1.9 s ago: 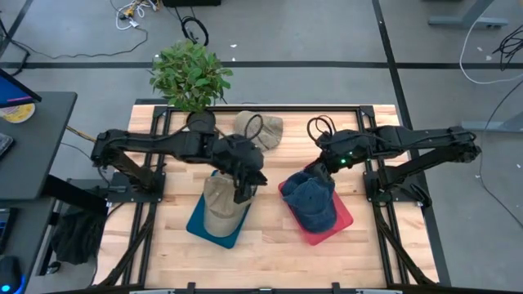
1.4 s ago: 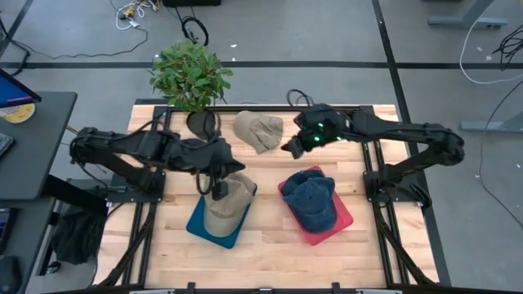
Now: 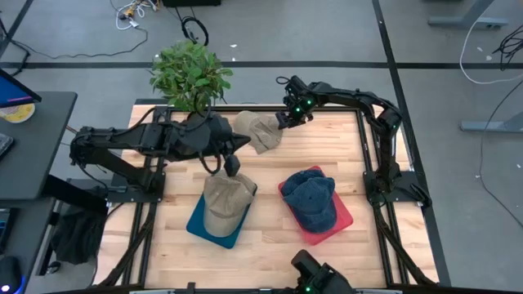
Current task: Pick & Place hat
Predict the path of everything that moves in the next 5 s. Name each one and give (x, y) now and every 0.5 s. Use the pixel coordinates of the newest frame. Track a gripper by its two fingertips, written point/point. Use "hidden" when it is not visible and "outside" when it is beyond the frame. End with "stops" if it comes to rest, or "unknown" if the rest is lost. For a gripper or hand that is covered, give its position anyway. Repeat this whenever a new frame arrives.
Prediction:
beige baseball cap: (258, 131) (258, 131) (258, 131) (262, 128) (269, 129) (277, 134) (278, 160) (285, 184) (289, 198) (285, 197) (280, 191)
robot's left gripper: (250, 139)/(250, 139) (252, 127)/(252, 127) (252, 124)/(252, 124) (252, 123)/(252, 124) (256, 138)/(256, 138) (248, 154)/(248, 155) (251, 177)/(251, 177) (255, 162)/(256, 163) (248, 161)/(249, 163) (246, 164)/(252, 173) (262, 179)/(263, 189)
robot's right gripper: (279, 129)/(288, 128) (277, 128)/(285, 127) (273, 124)/(280, 124) (278, 122)/(278, 122) (284, 104)/(284, 104) (281, 114)/(281, 114) (280, 142)/(280, 142) (294, 179)/(294, 179) (293, 183)/(293, 183) (290, 182)/(290, 182) (289, 181)/(289, 181)

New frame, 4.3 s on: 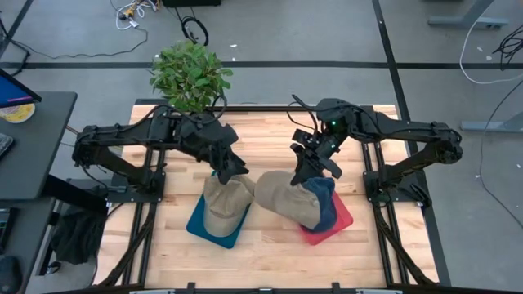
beige baseball cap: (287, 198) (281, 194) (278, 187) (276, 182) (274, 186) (270, 191) (266, 187) (266, 181) (263, 176) (262, 169) (274, 163)
robot's left gripper: (245, 164)/(248, 171) (257, 174)/(260, 183) (262, 185)/(263, 193) (263, 188)/(263, 190) (257, 198)/(257, 198) (250, 196)/(250, 197) (249, 200)/(249, 201) (249, 193)/(249, 193) (247, 188)/(247, 189) (248, 181)/(248, 182) (248, 164)/(248, 171)
robot's right gripper: (292, 184)/(292, 184) (289, 181)/(289, 181) (286, 177)/(286, 177) (287, 178)/(286, 178) (299, 181)/(287, 173) (310, 181)/(297, 170) (307, 177)/(293, 163) (294, 169)/(283, 156) (280, 169)/(271, 160) (280, 168)/(279, 168) (290, 154)/(289, 154)

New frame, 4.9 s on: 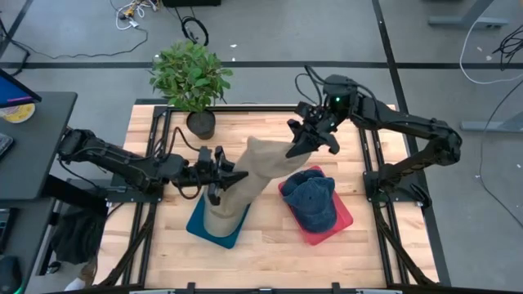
beige baseball cap: (267, 163) (299, 163) (287, 169) (280, 174) (279, 177) (276, 179) (268, 189) (238, 210) (232, 199) (231, 202) (228, 206)
robot's left gripper: (248, 168)/(248, 173) (237, 136)/(240, 148) (254, 131)/(257, 144) (268, 139)/(268, 153) (276, 154)/(273, 168) (277, 162)/(275, 172) (268, 184)/(268, 184) (243, 202)/(243, 202) (228, 206)/(228, 206) (227, 208)/(227, 208) (231, 214)/(231, 214)
robot's right gripper: (286, 157)/(286, 156) (293, 155)/(292, 155) (286, 161)/(286, 161) (281, 165)/(281, 165) (281, 165)/(280, 165) (281, 167)/(280, 167) (284, 171)/(282, 171) (289, 175)/(284, 172) (288, 174)/(283, 171) (284, 172)/(280, 169) (284, 171)/(280, 168)

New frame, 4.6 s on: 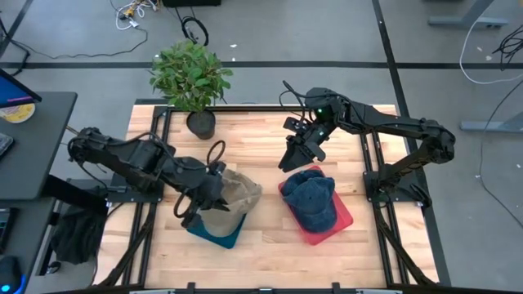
beige baseball cap: (230, 203) (228, 207) (225, 211) stops
robot's left gripper: (229, 209)/(229, 209) (229, 212)/(229, 212) (218, 210)/(218, 210) (205, 200)/(205, 200) (212, 213)/(212, 213) (209, 210)/(209, 210) (218, 188)/(218, 188) (217, 189)/(217, 190) (221, 193)/(221, 193) (224, 187)/(225, 193) (221, 177)/(222, 183)

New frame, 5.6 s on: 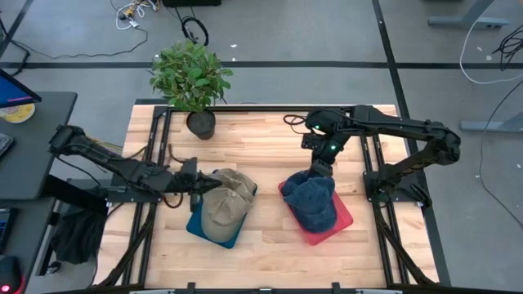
robot's left gripper: (222, 183)/(222, 183) (207, 171)/(207, 171) (206, 171)/(206, 171) (205, 174)/(205, 174) (195, 169)/(195, 169) (198, 167)/(198, 167) (204, 168)/(204, 168) stops
robot's right gripper: (308, 177)/(308, 177) (316, 179)/(317, 179) (318, 170)/(318, 170) (318, 165)/(318, 165) (318, 163)/(318, 163) (318, 163)/(318, 163) (319, 164)/(319, 164) (319, 164)/(319, 164) (324, 164)/(324, 164) (326, 153)/(326, 153) (347, 166)/(347, 166)

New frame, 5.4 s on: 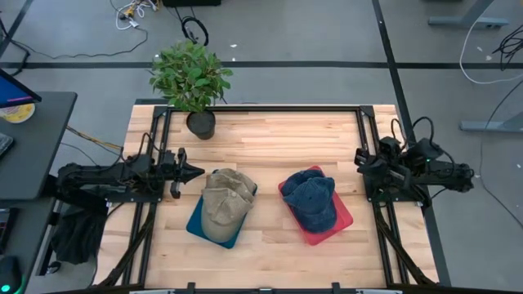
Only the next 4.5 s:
robot's right gripper: (356, 171)/(356, 171) (346, 178)/(346, 178) (331, 188)/(331, 187) (329, 182)/(329, 182) stops

